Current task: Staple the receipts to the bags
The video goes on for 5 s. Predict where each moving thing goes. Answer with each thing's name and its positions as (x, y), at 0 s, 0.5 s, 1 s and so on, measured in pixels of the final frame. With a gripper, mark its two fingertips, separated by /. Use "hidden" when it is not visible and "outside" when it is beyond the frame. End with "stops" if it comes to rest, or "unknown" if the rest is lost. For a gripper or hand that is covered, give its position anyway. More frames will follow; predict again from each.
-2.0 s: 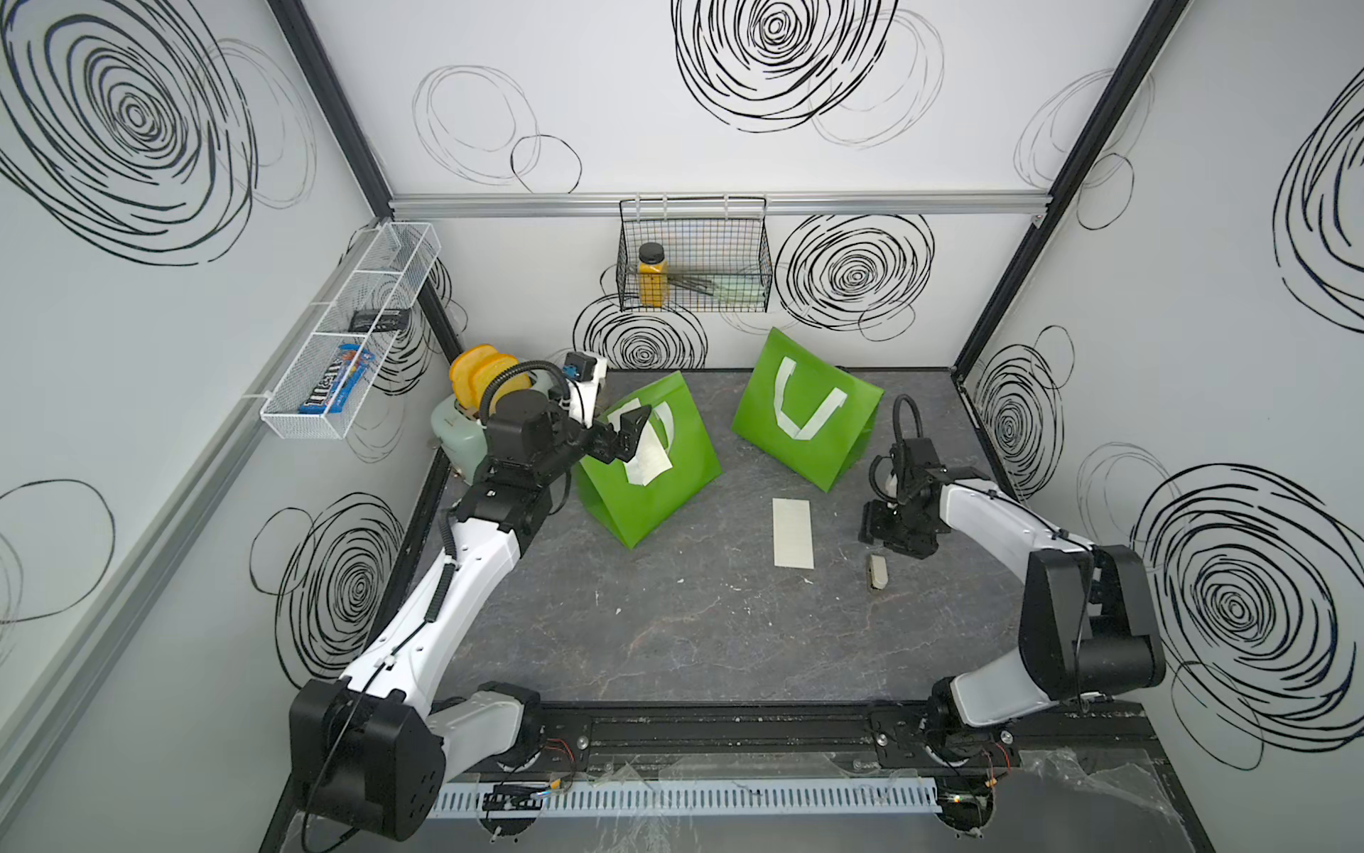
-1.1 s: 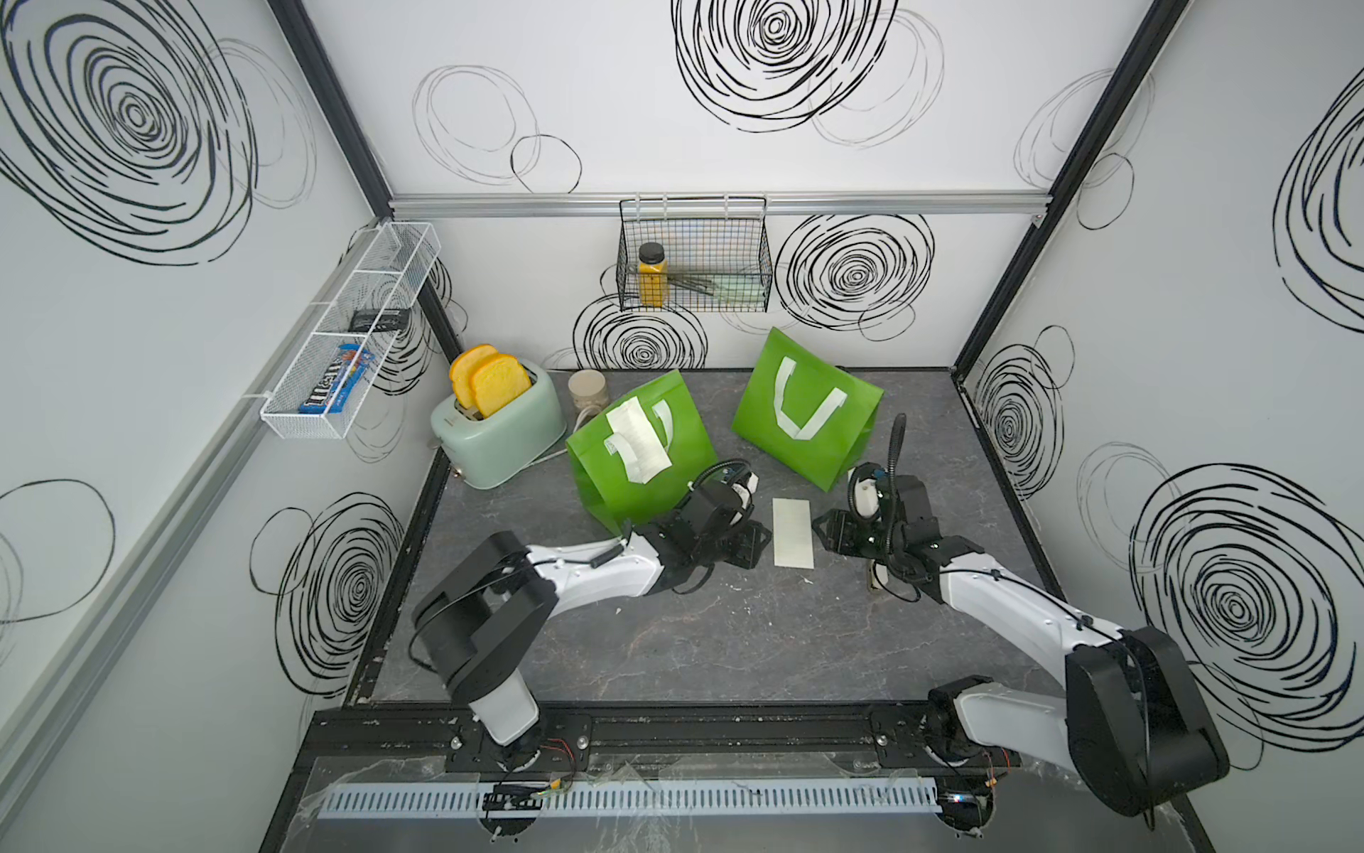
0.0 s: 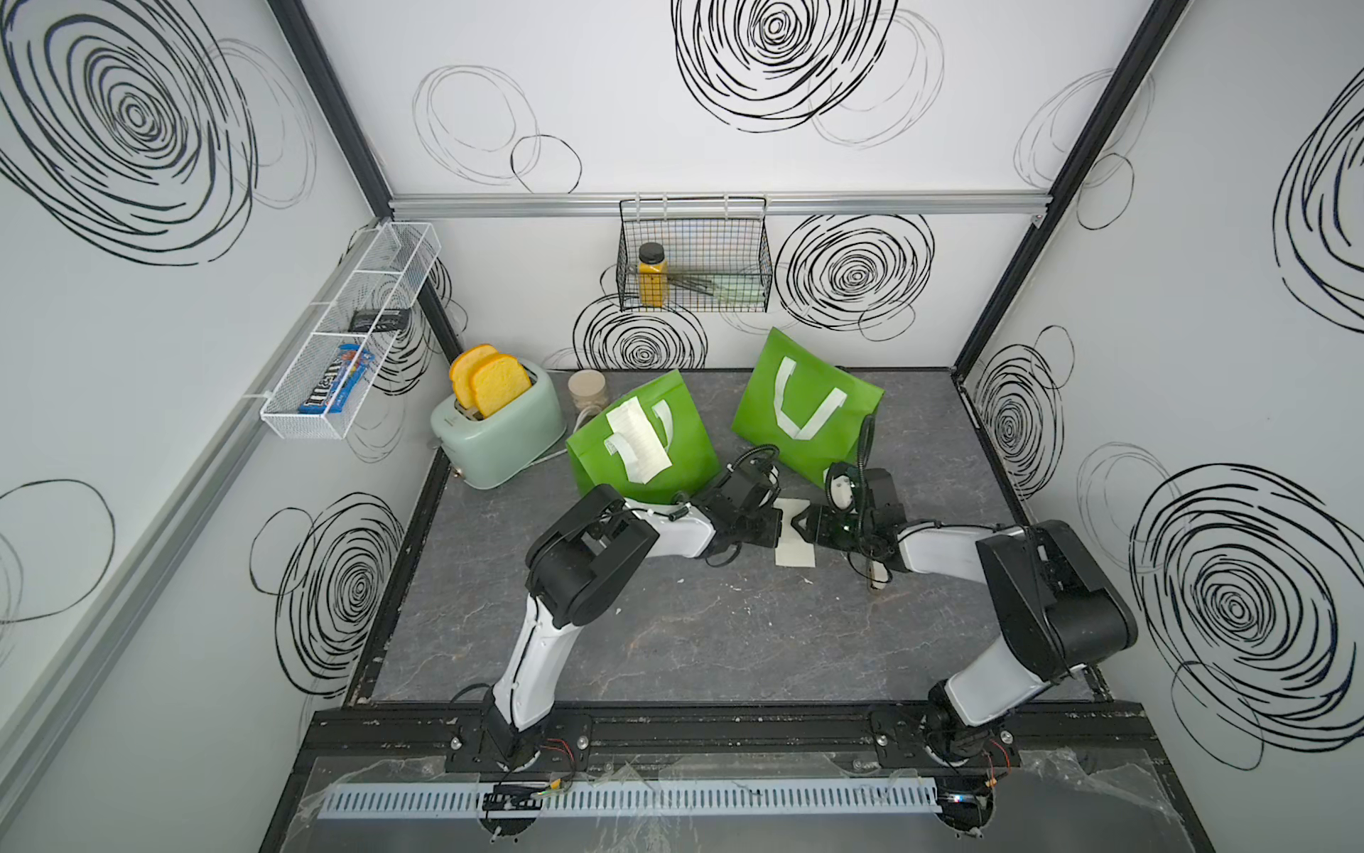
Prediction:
white paper receipt: (795, 533) (791, 533) (782, 533) (791, 533) (804, 531) (804, 531) (799, 533) (782, 540) (782, 539) (782, 513) (782, 503)
robot's left gripper: (778, 527)/(781, 527) (784, 531)/(784, 532) (785, 533)/(785, 533) (786, 534)/(786, 534) (786, 535)/(786, 535) (778, 531)/(778, 531) (774, 528)/(774, 528) (773, 527)/(774, 528) (732, 512)/(751, 511) (761, 480)/(773, 478) (779, 484)/(784, 483)
robot's right gripper: (791, 523)/(809, 527) (782, 523)/(796, 531) (781, 521)/(792, 530) (788, 519)/(800, 527) (788, 504)/(800, 512) (799, 505)/(815, 511) (780, 515)/(800, 518) (778, 535)/(786, 537) (782, 527)/(787, 528) (781, 493)/(785, 494) (779, 495)/(783, 495)

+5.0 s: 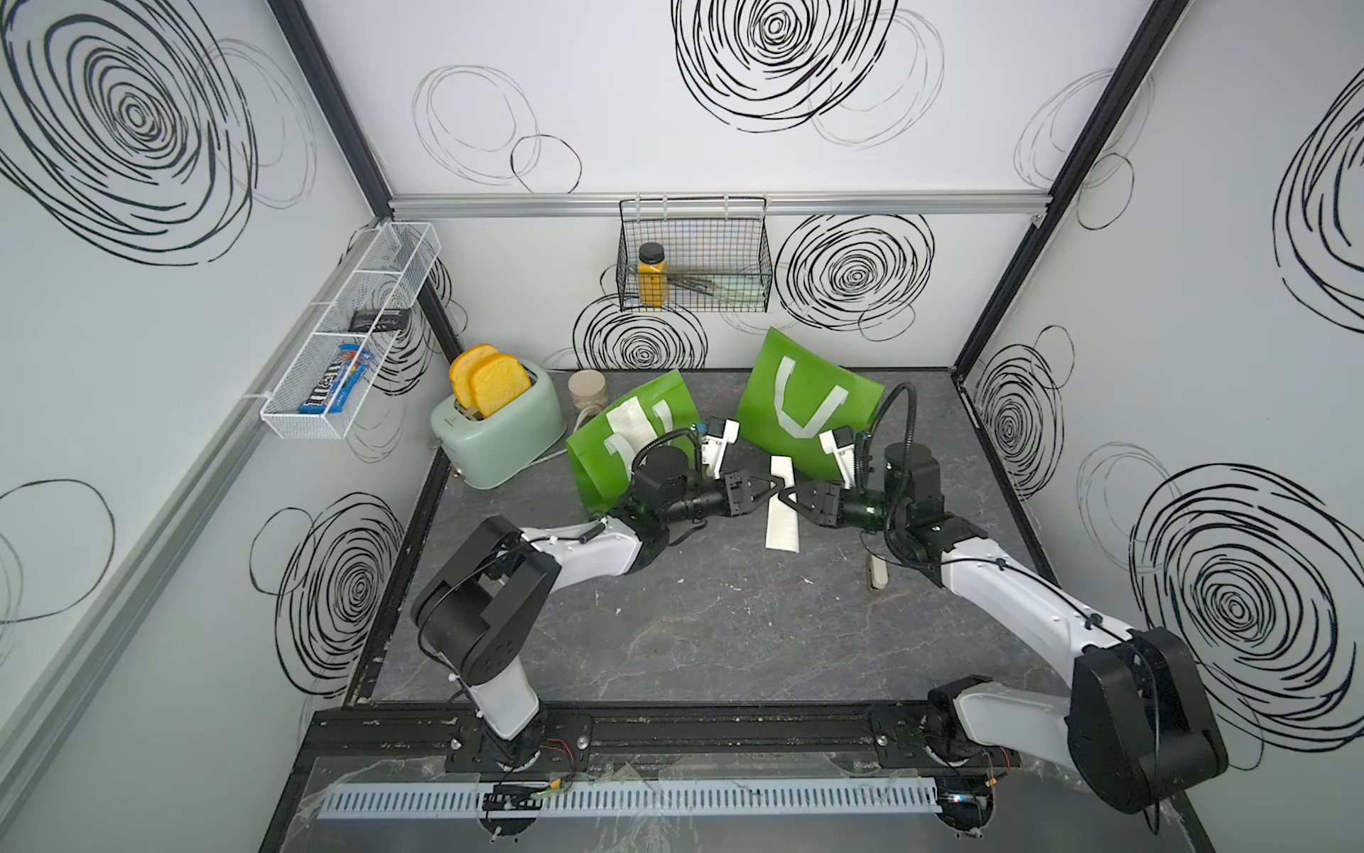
green bag with white handles: (808, 409) (808, 409) (808, 409) (808, 409) (808, 409) (809, 415) (811, 428) (813, 442) (810, 457) (799, 475) (795, 481)
white paper receipt: (782, 503) (789, 493) (791, 490) (824, 452) (856, 413) (874, 400) (868, 423) (862, 447) (858, 462) stops
robot's left gripper: (779, 484)/(784, 483) (777, 471)/(777, 471) (777, 468)/(777, 468) (760, 471)/(772, 471) (703, 427)/(738, 433) (772, 391)/(804, 398) (777, 385)/(802, 390) (775, 410)/(775, 410) (799, 435)/(799, 436) (766, 489)/(767, 490) (749, 432)/(796, 448)
robot's right gripper: (779, 495)/(783, 495) (791, 487)/(800, 490) (794, 488)/(795, 489) (805, 462)/(805, 462) (856, 350)/(856, 350) (883, 404)/(883, 404) (879, 435)/(879, 435) (868, 452)/(869, 452) (859, 453)/(860, 453) (843, 458)/(844, 458) (850, 468)/(851, 468)

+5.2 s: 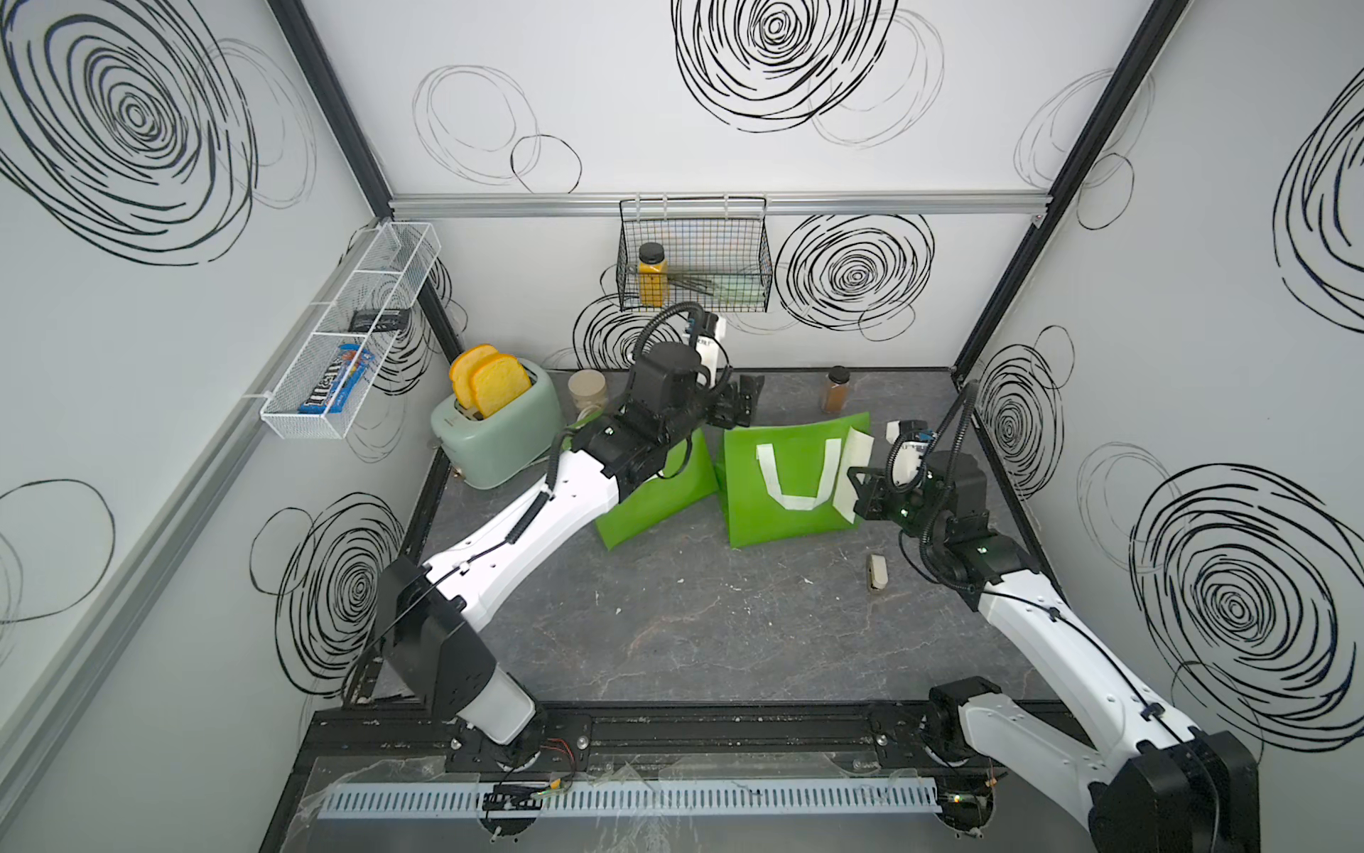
white paper receipt: (852, 476) (850, 464) (848, 453) (848, 445) (850, 459) (800, 501) (838, 481) (821, 495) (813, 492) (811, 485) (807, 481)
robot's left gripper: (713, 369)/(763, 380) (740, 414)/(770, 423) (795, 493)/(815, 509) (844, 510)/(869, 529) (735, 358)/(770, 368) (751, 399)/(773, 402) (762, 449)/(781, 456) (741, 426)/(767, 437) (774, 387)/(796, 404) (791, 410)/(807, 428) (793, 435)/(804, 448)
robot's right gripper: (849, 471)/(850, 471) (841, 482)/(841, 482) (826, 447)/(827, 448) (873, 433)/(874, 433) (839, 467)/(840, 467) (806, 494)/(806, 494) (839, 477)/(839, 477) (821, 494)/(821, 494) (812, 491)/(813, 491) (812, 480)/(812, 480) (808, 475)/(809, 474)

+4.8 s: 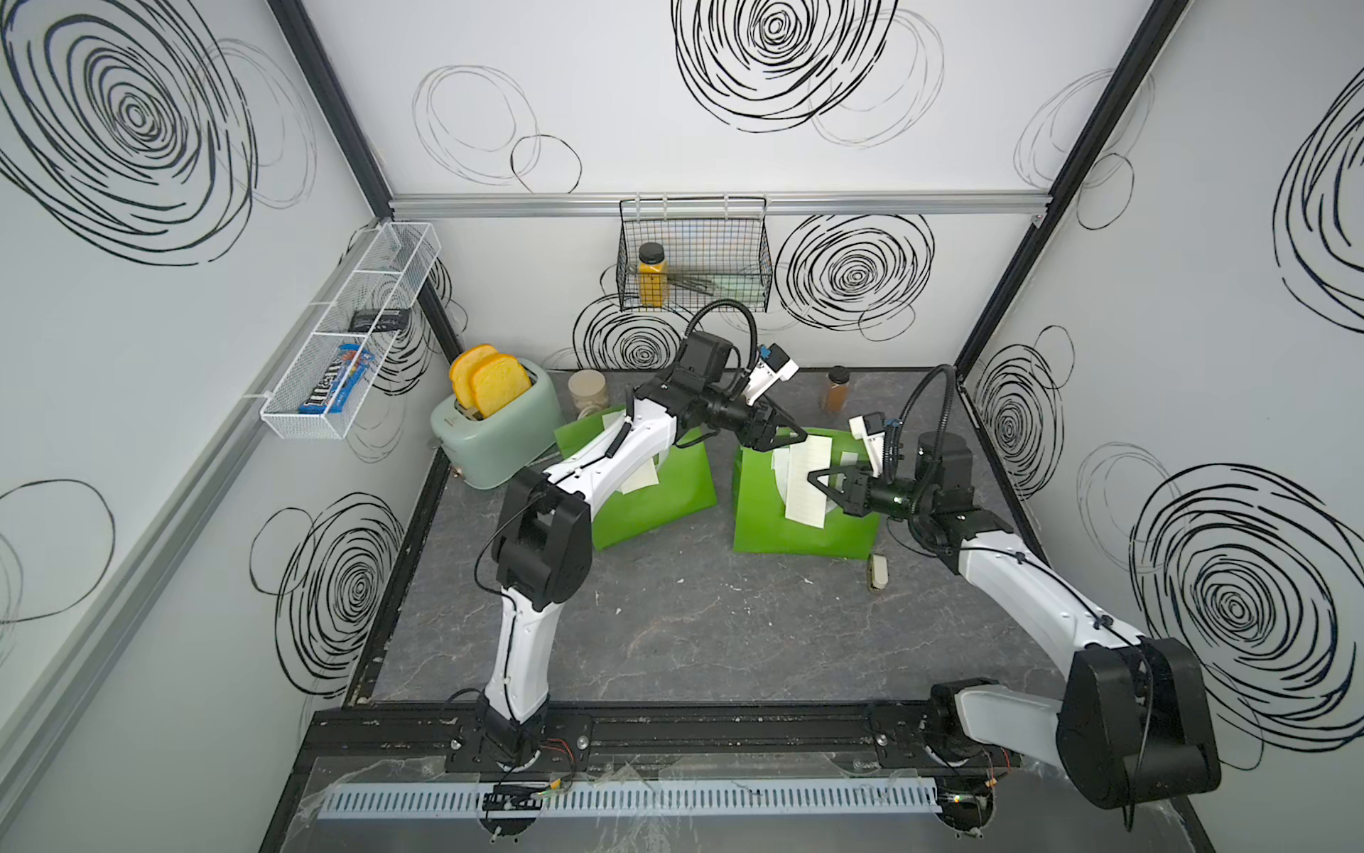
robot's left gripper: (795, 424)/(807, 439) (795, 441)/(804, 452) (795, 441)/(802, 451) (797, 444)/(803, 452) (797, 445)/(802, 451) (800, 450)/(800, 450) (790, 443)/(790, 443) (780, 457)/(780, 458) stops
robot's right gripper: (809, 476)/(810, 476) (807, 475)/(807, 475) (808, 477)/(809, 477) (808, 482)/(808, 482) (808, 481)/(809, 481) (808, 481)/(820, 480) (870, 509)/(894, 519) (868, 574)/(892, 583) (869, 573)/(887, 580) stops

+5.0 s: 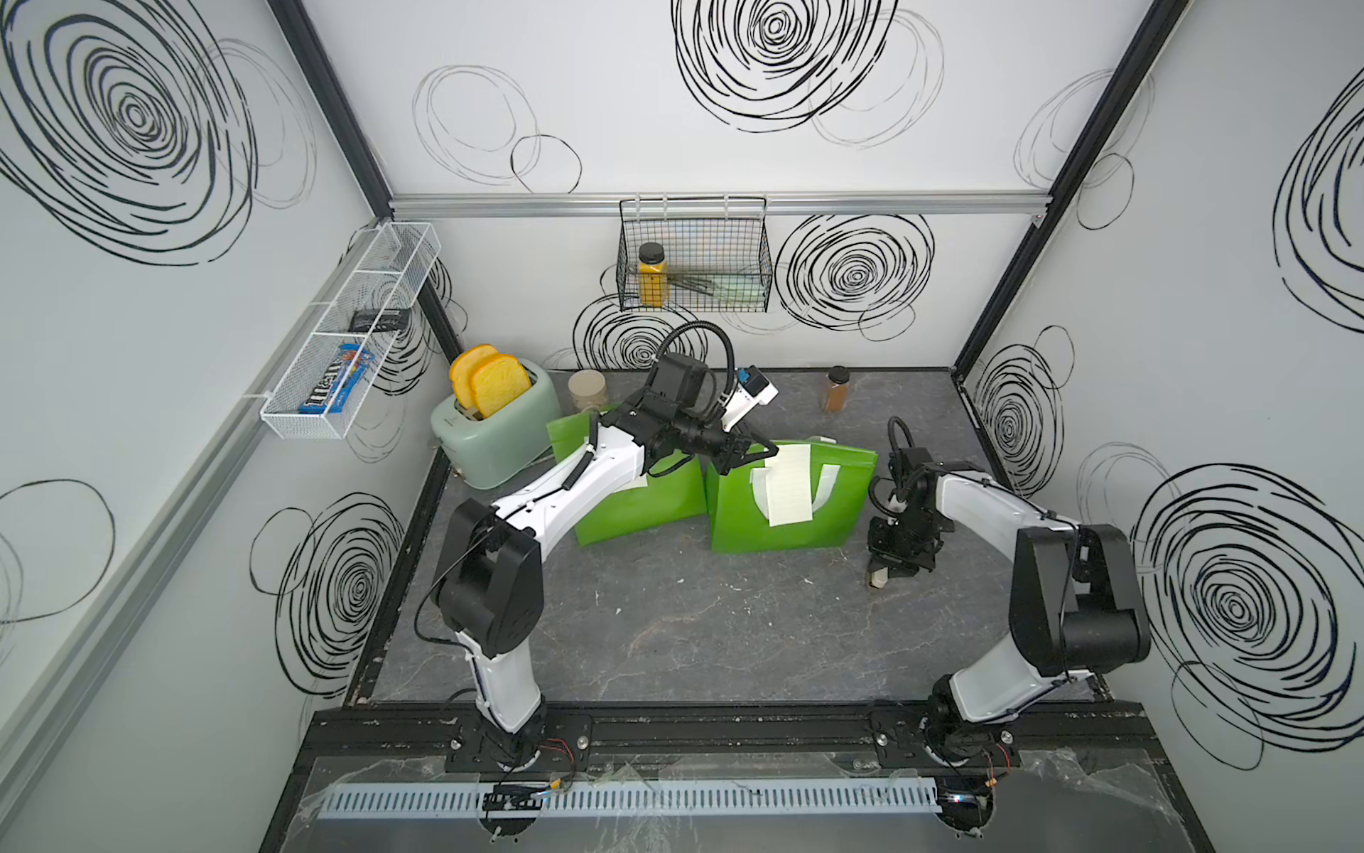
green bag with white handles: (789, 497) (780, 505) (781, 510) (783, 515) (784, 520) stops
white paper receipt: (789, 484) (784, 493) (791, 497) (797, 501) (804, 505) (807, 507) (809, 508) (806, 512) (788, 516) (779, 522) (780, 528)
small beige stapler: (878, 572) (908, 480) (877, 468) (847, 456) (816, 444) (809, 451) (807, 457) (808, 465) (795, 477) (786, 487) (785, 496)
robot's left gripper: (775, 450)/(776, 451) (771, 459)/(771, 460) (791, 472)/(792, 472) (790, 471)/(791, 472) (788, 470)/(789, 470) (788, 470)/(788, 471) (789, 467)/(790, 468) (790, 476)/(791, 476) (772, 481)/(772, 482) (771, 494)/(772, 495) (770, 502)/(771, 503)
robot's right gripper: (871, 570)/(883, 575) (900, 478)/(913, 481) (791, 453)/(804, 450) (807, 446)/(820, 444) (806, 448)/(818, 446) (795, 455)/(808, 453) (796, 464)/(810, 461) (787, 479)/(822, 468) (794, 487)/(823, 457) (770, 517)/(785, 478) (771, 514)/(775, 497)

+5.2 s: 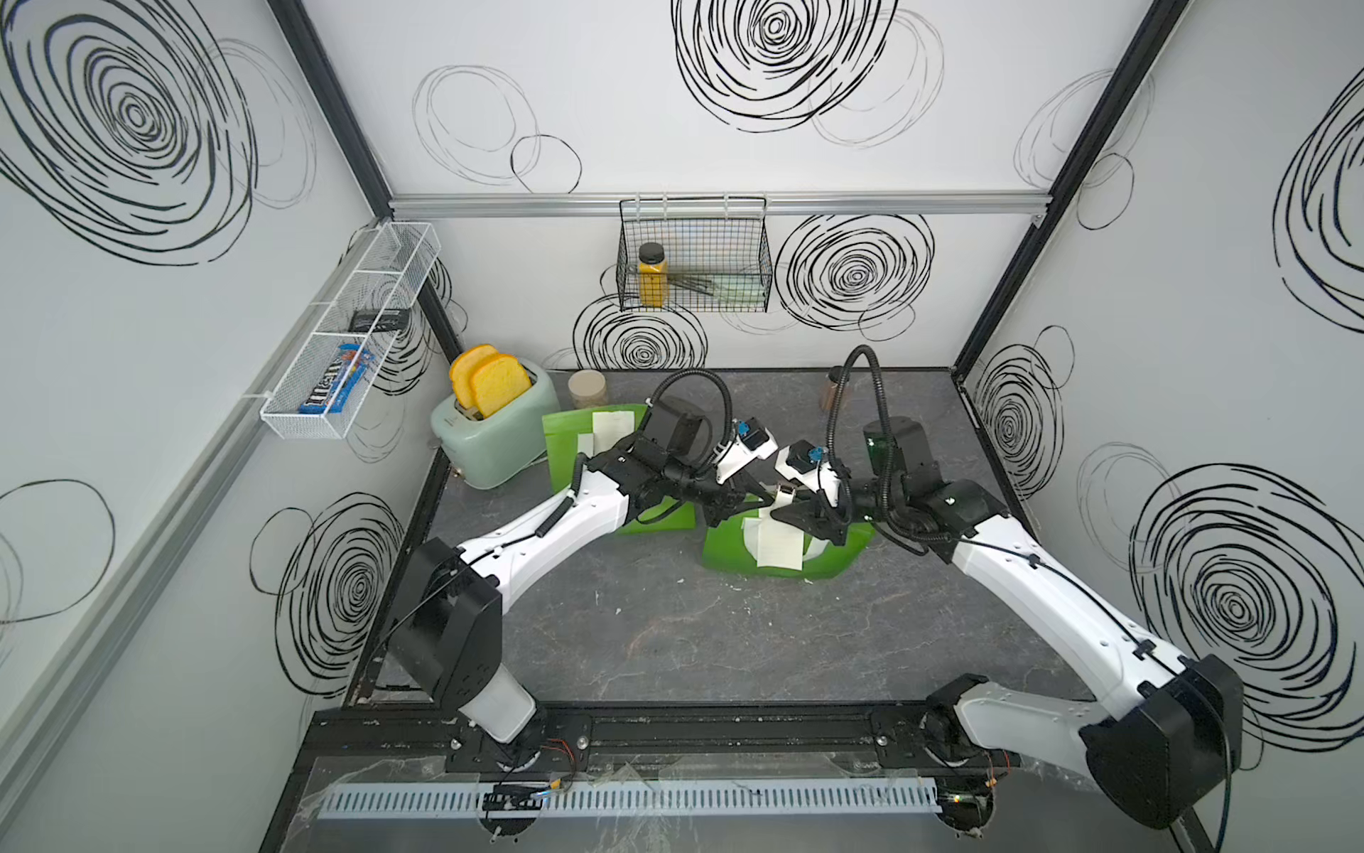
white paper receipt: (780, 531) (788, 518) (792, 513) (794, 515) (795, 515) (794, 513) (780, 510) (779, 500) stops
small beige stapler: (784, 499) (791, 483) (794, 474) (796, 472) (798, 468) (830, 441) (938, 456) hidden hidden (872, 557) (872, 557)
robot's left gripper: (771, 501)/(772, 502) (773, 486)/(773, 487) (780, 481)/(780, 482) (779, 481)/(780, 482) (778, 482)/(779, 482) (779, 481)/(779, 482) (752, 439)/(777, 464) (679, 406)/(720, 436) (611, 434)/(661, 449) (509, 501)/(563, 486) (494, 512)/(547, 501)
robot's right gripper: (772, 516)/(778, 492) (800, 474)/(830, 449) (772, 495)/(804, 484) (789, 482)/(823, 476) (780, 486)/(805, 480) (799, 443)/(811, 441) (920, 465)/(932, 469) (880, 558)/(892, 562) (861, 555)/(890, 565) (878, 497)/(930, 511) (883, 491)/(935, 500)

